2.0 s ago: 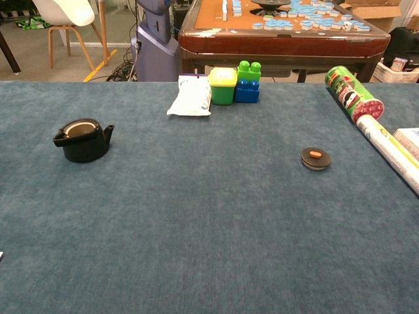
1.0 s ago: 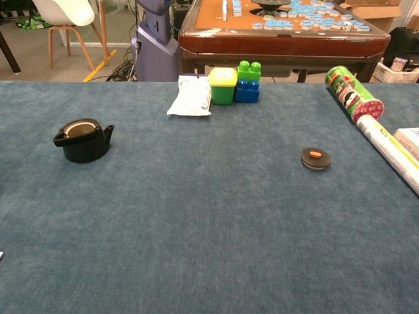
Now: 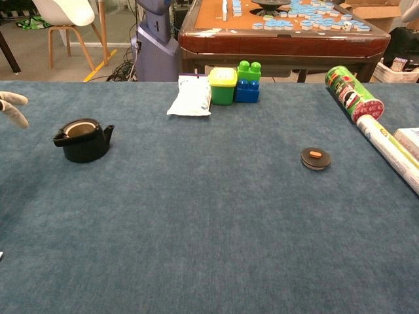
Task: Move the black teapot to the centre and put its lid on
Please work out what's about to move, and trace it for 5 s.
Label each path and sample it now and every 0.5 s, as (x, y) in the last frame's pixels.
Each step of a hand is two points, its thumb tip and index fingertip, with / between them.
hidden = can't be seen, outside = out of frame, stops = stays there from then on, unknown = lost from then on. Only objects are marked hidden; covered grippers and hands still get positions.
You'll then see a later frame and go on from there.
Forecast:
black teapot: (84, 141) (84, 141) (84, 141) (84, 141) (85, 141) (85, 141) (85, 141) (85, 141) (86, 142) (87, 144) (90, 147)
left robot hand: (0, 149)/(27, 126) (35, 135)/(63, 112) (66, 145)/(88, 126) (73, 148)/(93, 128) (73, 148)/(93, 128) (65, 146)/(83, 127) (63, 152)/(79, 136) (73, 156)/(83, 137) (90, 152)/(98, 146) (92, 139)/(93, 134) (86, 122)/(85, 118)
right robot hand: (418, 56)/(403, 20) (418, 46)/(393, 9) (418, 44)/(388, 7) (418, 44)/(387, 7) (418, 44)/(388, 7) (418, 44)/(386, 8) (418, 46)/(383, 9) (418, 47)/(387, 10) (418, 49)/(390, 12) (418, 50)/(392, 14) (418, 54)/(393, 18)

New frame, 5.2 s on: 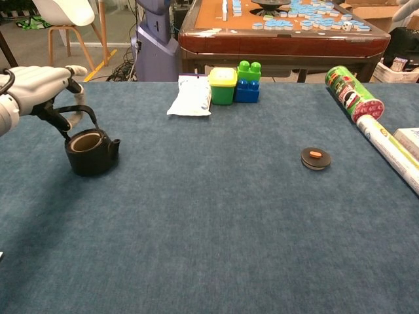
black teapot: (91, 148) (102, 146) (122, 142) (168, 143) (197, 150) (200, 160) (201, 167) (199, 169) stops
left robot hand: (81, 114)/(81, 111) (96, 108)/(97, 105) (117, 103)/(119, 100) (161, 102)/(164, 98) (194, 110)/(197, 106) (202, 131)/(205, 126) (197, 150)/(202, 142) (186, 161)/(194, 151) (175, 169)/(186, 156) (161, 169)/(176, 153) (134, 144)/(153, 124)

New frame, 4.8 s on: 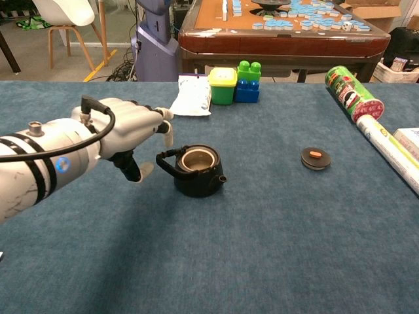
left robot hand: (152, 164)/(169, 146) (96, 112)/(117, 91) (18, 68)/(42, 46) outside outside outside outside outside outside outside outside
right robot hand: outside outside outside (416, 100)/(377, 63) (400, 128)/(367, 96) (377, 147)/(348, 116) (355, 158)/(327, 127) (340, 163)/(314, 132) (328, 169)/(304, 138) (323, 171)/(303, 147) (320, 173)/(301, 150)

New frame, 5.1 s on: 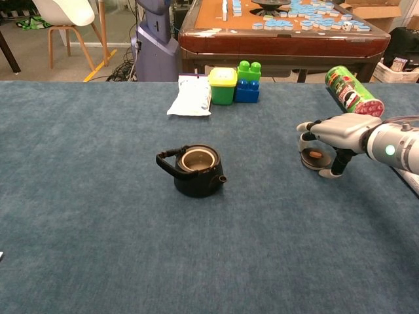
round teapot lid with orange knob: (316, 158) (316, 158) (316, 154) (301, 144) (262, 136) (221, 145) (202, 148) (198, 150) (199, 150) (195, 155) (195, 158)
right robot hand: (319, 173)/(301, 150) (318, 171)/(301, 152) (318, 165)/(300, 147) (303, 156)/(286, 137) (265, 148)/(246, 130) (224, 157)/(206, 137) (206, 161)/(189, 141) (202, 163)/(184, 142) (204, 161)/(187, 140) (203, 160)/(181, 136) (201, 153)/(177, 125)

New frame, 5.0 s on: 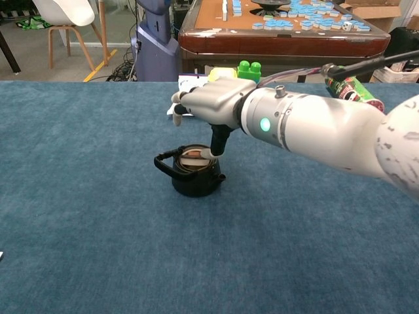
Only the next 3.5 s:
right robot hand: (201, 153)/(177, 125) (213, 160)/(185, 131) (228, 177)/(198, 147) (235, 188)/(205, 159) (231, 183)/(201, 152) (263, 137)/(233, 105) (359, 100)/(336, 67) (418, 118)/(404, 79)

